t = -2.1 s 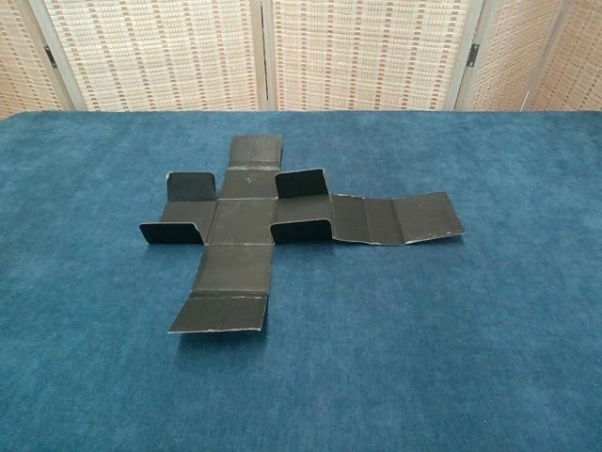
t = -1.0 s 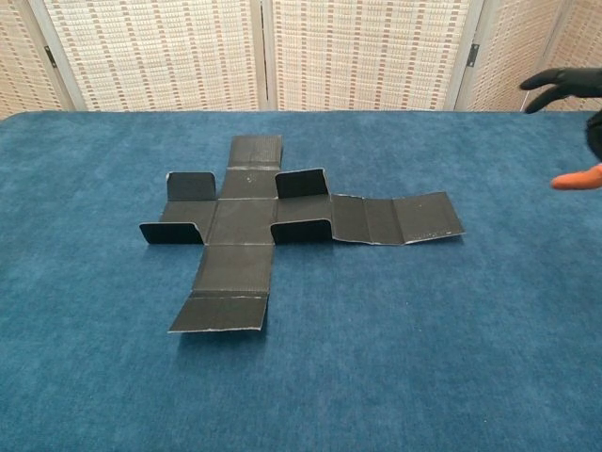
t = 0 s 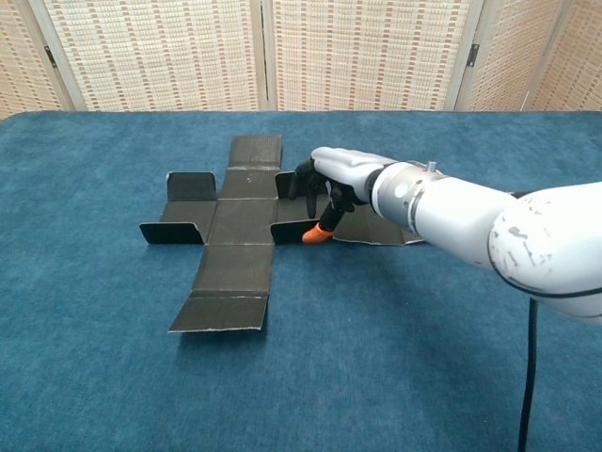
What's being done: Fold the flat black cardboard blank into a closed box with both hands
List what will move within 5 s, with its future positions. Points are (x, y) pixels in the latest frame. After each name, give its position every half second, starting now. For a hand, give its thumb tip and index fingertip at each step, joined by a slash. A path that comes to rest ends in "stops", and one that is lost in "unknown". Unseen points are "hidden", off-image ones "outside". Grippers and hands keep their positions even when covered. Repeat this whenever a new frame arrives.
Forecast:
black cardboard box blank: (275, 229) (278, 226) (282, 223) (282, 223) (282, 223) (282, 223) (282, 223) (276, 221) (267, 223) (255, 232) (249, 234)
left robot hand: outside outside outside outside outside outside outside outside (6, 189)/(32, 142) (41, 205)/(66, 146) (85, 221)/(105, 152)
right robot hand: (305, 238)/(292, 196) (329, 225)/(327, 209) (364, 221)/(358, 195) (375, 232)/(357, 175) (360, 233)/(339, 174) (360, 235)/(338, 178) (362, 238)/(339, 184) (353, 230)/(332, 177) (336, 221)/(316, 163) (338, 227)/(312, 162) (339, 227)/(307, 162)

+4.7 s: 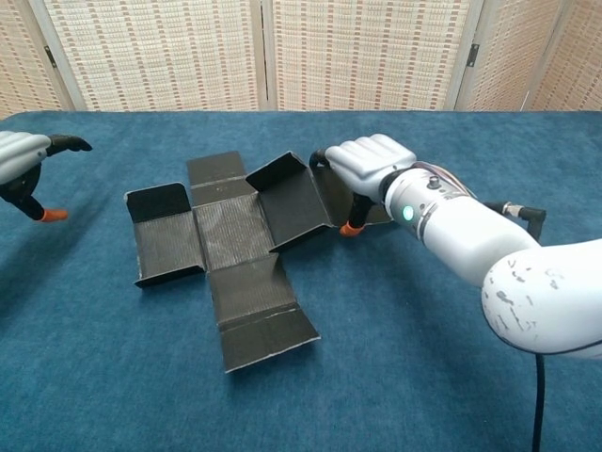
black cardboard box blank: (250, 237) (248, 232) (249, 228) (263, 229) (268, 227) (273, 228) (271, 228) (256, 230) (262, 229) (270, 229) (277, 223)
left robot hand: (65, 215)/(89, 148) (98, 226)/(115, 155) (135, 232)/(146, 157) (182, 224)/(187, 143) (202, 225)/(208, 145) (209, 234)/(222, 161) (208, 237)/(226, 171) (190, 239)/(209, 172) (200, 238)/(214, 178) (211, 240)/(221, 185) (232, 230)/(232, 181)
right robot hand: (344, 232)/(313, 166) (335, 224)/(303, 159) (327, 217)/(294, 154) (323, 206)/(285, 153) (319, 186)/(266, 143) (318, 183)/(256, 148) (313, 182)/(244, 152) (292, 189)/(211, 162) (297, 186)/(217, 163) (305, 182)/(228, 163) (311, 174)/(234, 158)

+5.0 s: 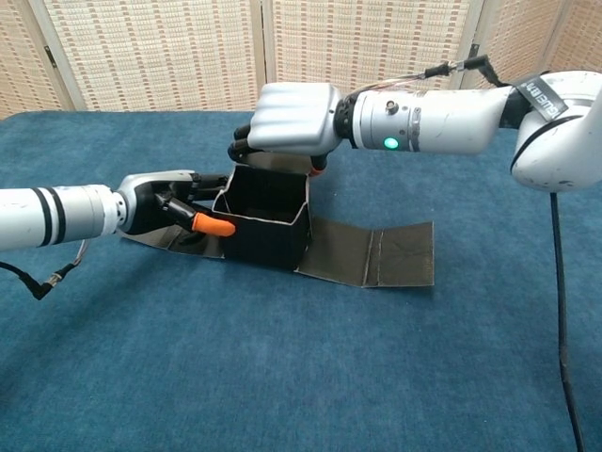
black cardboard box blank: (277, 223) (277, 216) (261, 198) (235, 161) (195, 85) (182, 44) (178, 26) (176, 21) (182, 21) (197, 42) (196, 71)
left robot hand: (232, 230)/(232, 181) (234, 226)/(231, 179) (216, 215)/(214, 169) (186, 166)/(181, 139) (151, 84)/(162, 105) (133, 30)/(158, 79) (118, 10)/(152, 73) (117, 6)/(151, 69) (122, 8)/(155, 70) (140, 41)/(170, 87) (147, 89)/(171, 113)
right robot hand: (311, 174)/(234, 158) (310, 172)/(227, 133) (321, 169)/(237, 112) (376, 111)/(304, 8) (445, 87)/(456, 0) (367, 32)/(362, 0) (318, 0)/(315, 0) (321, 0)/(312, 0) (314, 0)/(301, 0) (280, 0)/(265, 0) (275, 13)/(251, 0)

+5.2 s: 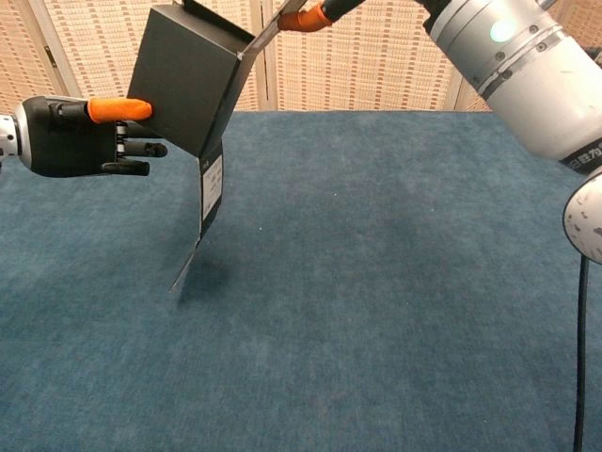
black cardboard box blank: (194, 85) (193, 103) (218, 140) (222, 186) (213, 212) (212, 218) stops
left robot hand: (150, 110)/(169, 127) (156, 143)/(162, 122) (170, 175)/(179, 122) (182, 188)/(196, 142) (178, 218)/(197, 168) (172, 242)/(191, 184) (174, 239)/(193, 180) (173, 240)/(192, 180) (174, 243)/(193, 182) (177, 242)/(195, 186) (181, 241)/(197, 186)
right robot hand: (280, 22)/(249, 0) (276, 48)/(245, 0) (259, 87)/(229, 3) (276, 188)/(201, 80) (274, 234)/(201, 140) (271, 246)/(197, 161) (250, 237)/(177, 156) (243, 240)/(196, 191) (243, 242)/(198, 201) (252, 247)/(207, 215) (258, 254)/(213, 218)

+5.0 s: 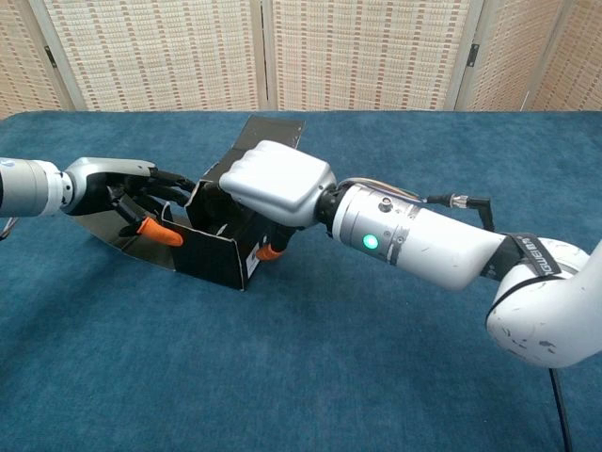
black cardboard box blank: (214, 217) (223, 215) (229, 214) (228, 212) (227, 215) (227, 215) (223, 210) (214, 197) (212, 196) (212, 198) (220, 164)
left robot hand: (181, 241)/(197, 186) (181, 240)/(196, 194) (177, 242)/(196, 204) (172, 239)/(194, 196) (147, 226)/(178, 157) (118, 213)/(147, 138) (109, 212)/(139, 137) (103, 213)/(132, 140) (105, 213)/(137, 140) (96, 212)/(128, 139) (86, 200)/(116, 142)
right robot hand: (258, 254)/(213, 218) (265, 259)/(221, 224) (266, 254)/(223, 218) (281, 243)/(211, 179) (303, 236)/(232, 152) (326, 275)/(311, 187) (289, 262)/(294, 193) (264, 228)/(273, 166) (254, 241)/(267, 176) (237, 245)/(262, 179) (231, 202)/(265, 151)

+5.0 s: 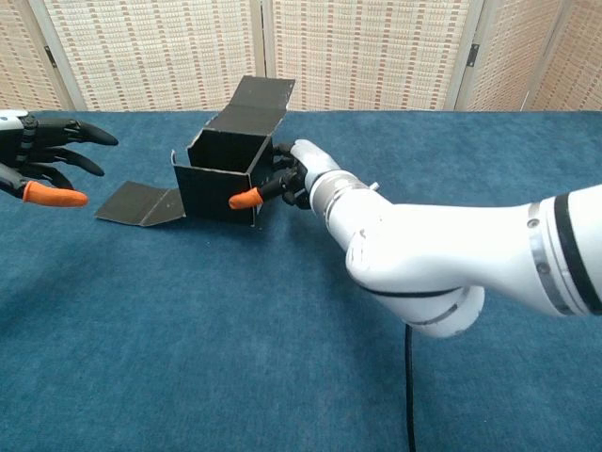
black cardboard box blank: (220, 164) (203, 89) (210, 89) (199, 116) (192, 123) (194, 128) (202, 146) (221, 169) (227, 201) (227, 211) (229, 213)
left robot hand: (86, 200)/(116, 142) (119, 261)/(134, 243) (130, 190)/(150, 171) (94, 140)/(117, 84) (95, 122)/(129, 47) (118, 124)/(159, 50) (135, 147)/(181, 85) (158, 182)/(198, 136) (167, 218)/(209, 175) (172, 244)/(207, 207) (169, 252)/(209, 211)
right robot hand: (231, 202)/(265, 151) (217, 111)/(256, 95) (236, 115)/(268, 100) (232, 151)/(265, 122) (225, 160)/(258, 126) (223, 165)/(255, 126) (230, 186)/(259, 138) (245, 211)/(271, 158) (251, 248)/(269, 187) (251, 264)/(266, 197) (252, 267)/(266, 198)

